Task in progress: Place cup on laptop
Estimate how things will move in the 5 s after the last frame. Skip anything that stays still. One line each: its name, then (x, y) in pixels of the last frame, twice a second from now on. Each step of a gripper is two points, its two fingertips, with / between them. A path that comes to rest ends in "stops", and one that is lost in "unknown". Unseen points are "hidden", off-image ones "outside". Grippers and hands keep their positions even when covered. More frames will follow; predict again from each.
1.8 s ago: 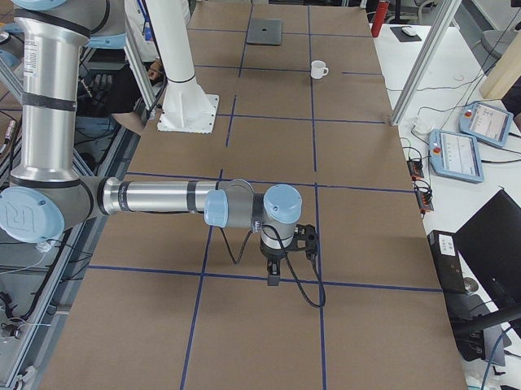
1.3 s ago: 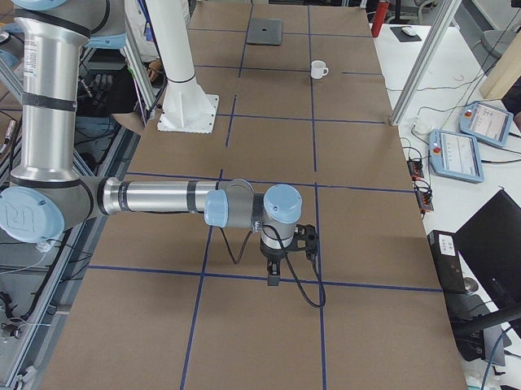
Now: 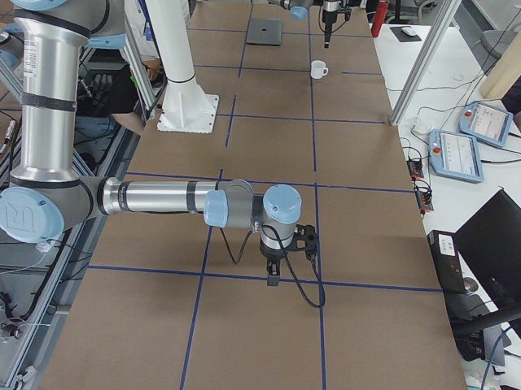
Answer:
white cup: (318, 70) (318, 70) (318, 70) (310, 57) (300, 40) (290, 26) (280, 23) (271, 20) (269, 20) (268, 22) (267, 24)
right gripper: (326, 48)/(326, 45) (327, 61)/(327, 58) (327, 75)/(327, 72) (319, 64)/(319, 61) (308, 47)/(308, 44) (298, 33)/(298, 30) (289, 30)/(289, 27) (279, 27)/(279, 24) (277, 26)/(277, 24) stops

